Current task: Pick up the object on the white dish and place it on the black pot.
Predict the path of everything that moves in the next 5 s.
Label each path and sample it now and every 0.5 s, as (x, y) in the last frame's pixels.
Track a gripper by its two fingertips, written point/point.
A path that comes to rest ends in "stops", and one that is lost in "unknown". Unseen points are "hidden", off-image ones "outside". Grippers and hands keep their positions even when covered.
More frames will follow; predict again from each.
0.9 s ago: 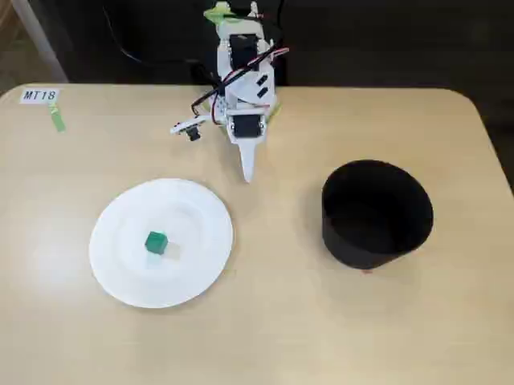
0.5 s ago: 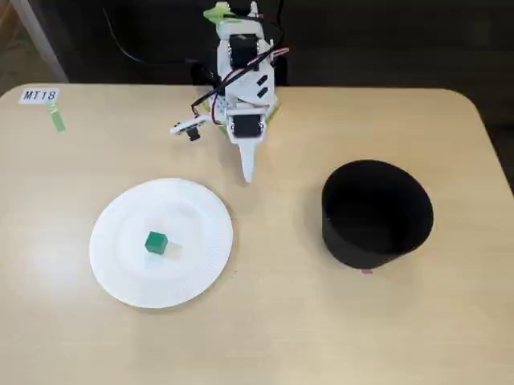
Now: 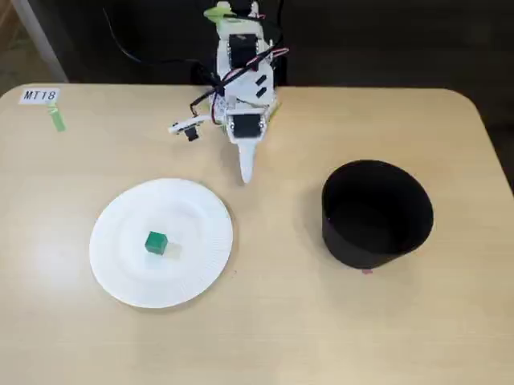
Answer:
small green cube: (157, 242) (157, 242) (157, 242) (157, 242) (157, 242) (157, 242) (157, 242) (159, 239) (139, 227) (262, 151) (372, 152)
gripper: (244, 182)/(244, 182) (239, 170)/(239, 170) (196, 200)/(196, 200) (167, 209)/(167, 209) (162, 217)/(145, 246) (164, 223)/(142, 262) (165, 228)/(146, 265) (163, 236)/(157, 247) (144, 230)/(138, 241) (236, 163)/(236, 165) (388, 149)/(400, 153)

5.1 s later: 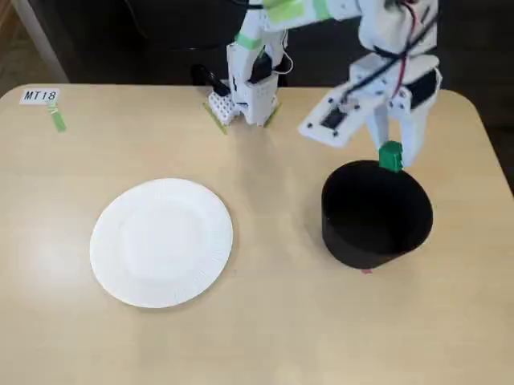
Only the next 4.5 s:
small green cube: (391, 156) hidden hidden (365, 208) stops
gripper: (390, 159)/(402, 164) (371, 196)/(380, 203) (374, 198)/(386, 207) (379, 195)/(385, 200) (379, 136)/(379, 136) outside outside (265, 140)/(265, 140) (261, 171)/(261, 171) (257, 183)/(257, 183)

